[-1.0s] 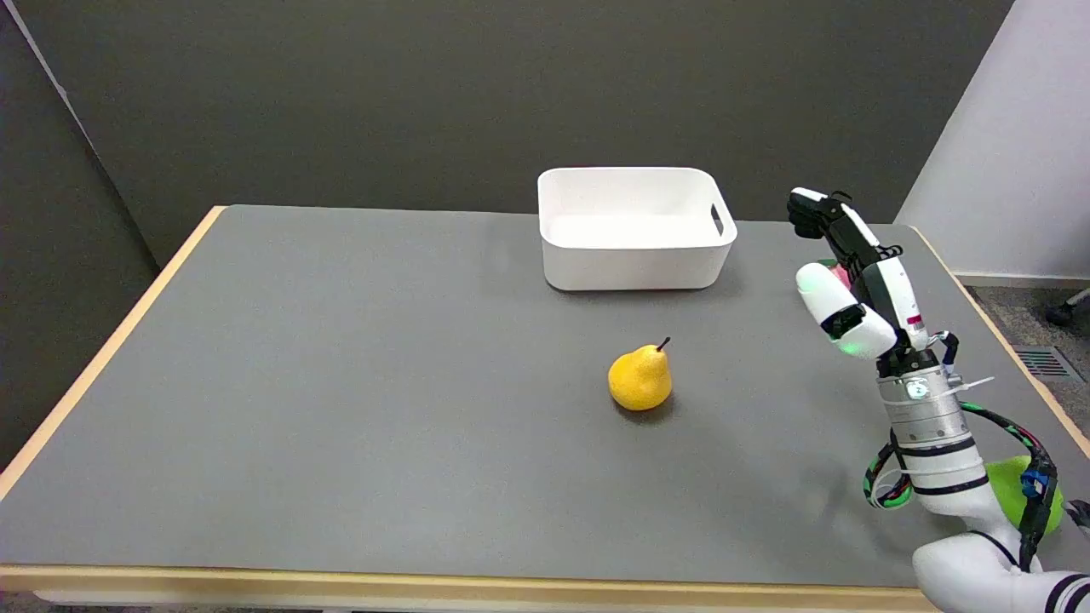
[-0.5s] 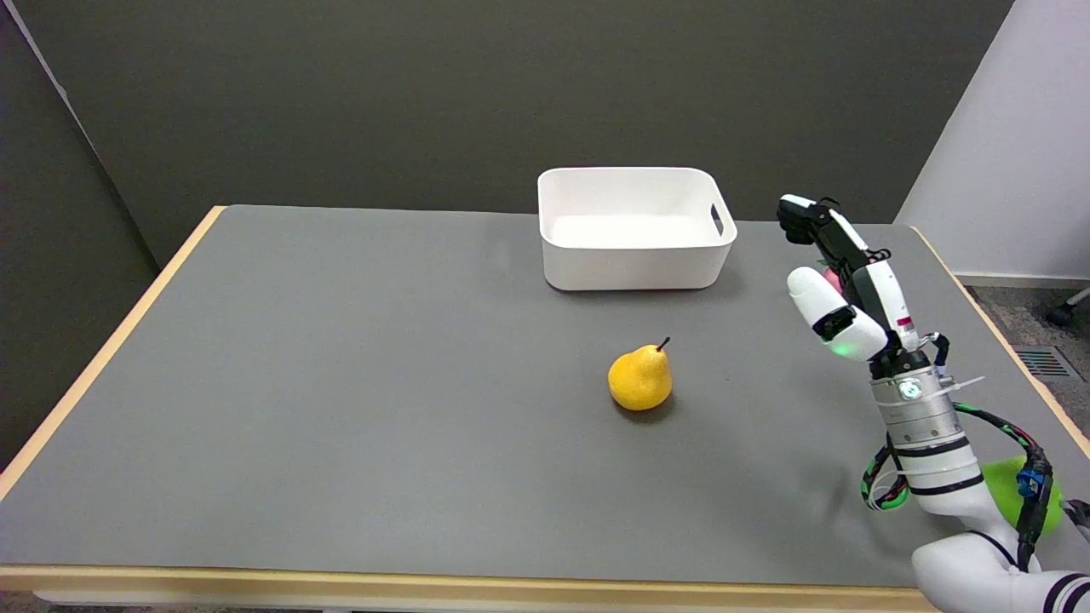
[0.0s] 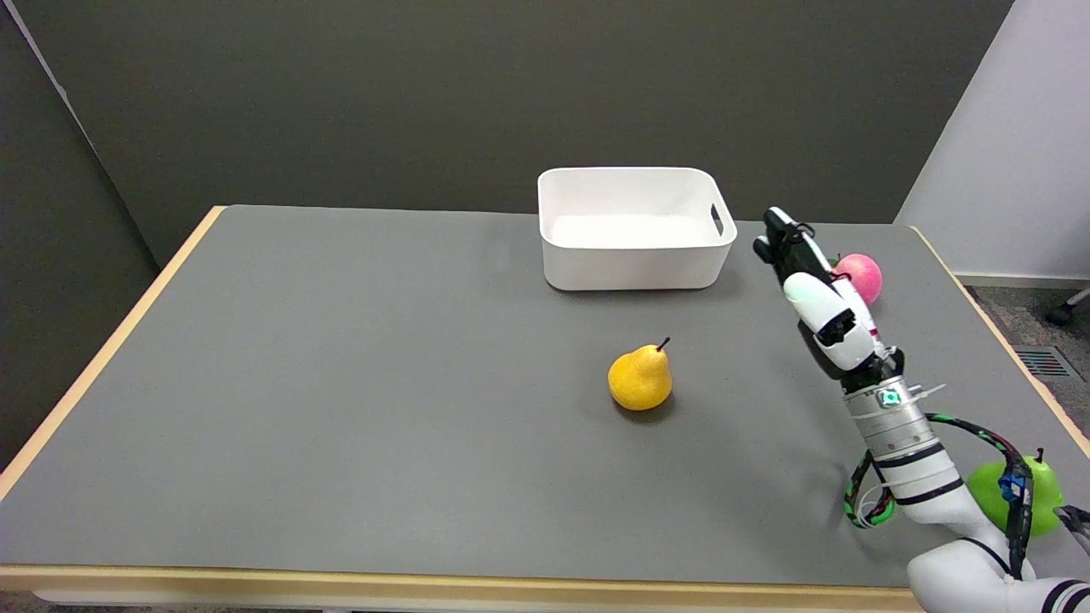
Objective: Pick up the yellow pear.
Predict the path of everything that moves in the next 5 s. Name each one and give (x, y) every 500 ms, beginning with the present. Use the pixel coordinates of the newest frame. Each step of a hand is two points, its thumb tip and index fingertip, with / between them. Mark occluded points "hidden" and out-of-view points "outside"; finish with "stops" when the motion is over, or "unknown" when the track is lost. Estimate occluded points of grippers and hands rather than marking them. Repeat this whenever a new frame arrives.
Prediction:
five-fingered robot hand: (790, 281)/(768, 215) (760, 286)/(737, 235) (744, 276)/(725, 251) (720, 285)/(702, 267) (696, 296)/(673, 279) (675, 305)/(650, 288) (656, 317)/(636, 291) (637, 330)/(623, 293) (619, 343)/(610, 294) (609, 360)/(605, 297) (605, 370)/(603, 299)

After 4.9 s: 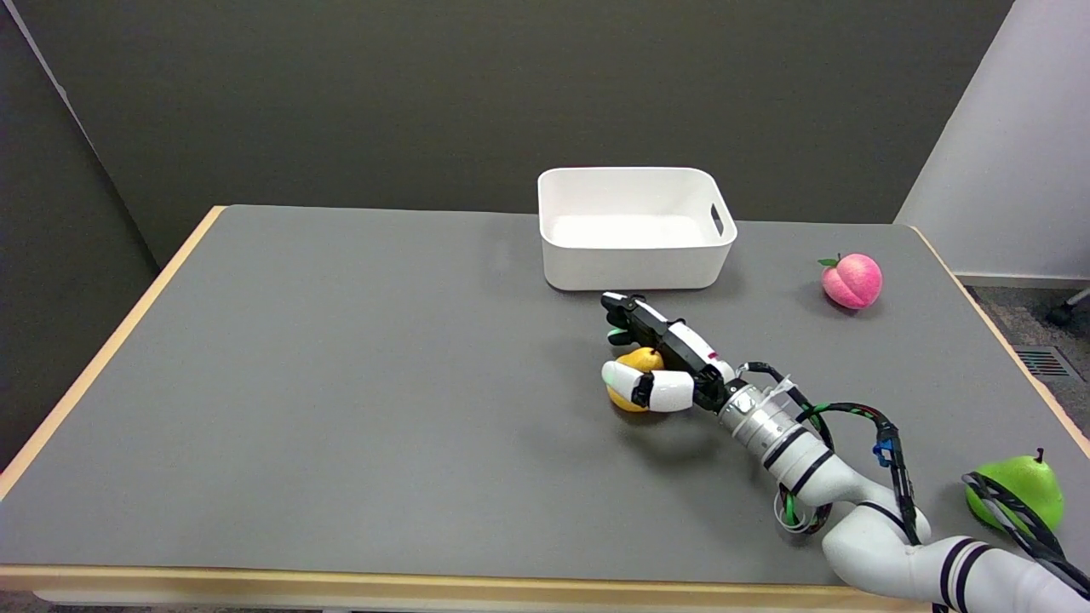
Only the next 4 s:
five-fingered robot hand: (605, 370)/(603, 298) (605, 371)/(601, 301) (605, 371)/(598, 308) (603, 374)/(594, 316) (601, 376)/(589, 324) (596, 374)/(595, 342) (593, 373)/(598, 351) (594, 366)/(598, 344) (594, 359)/(598, 337)

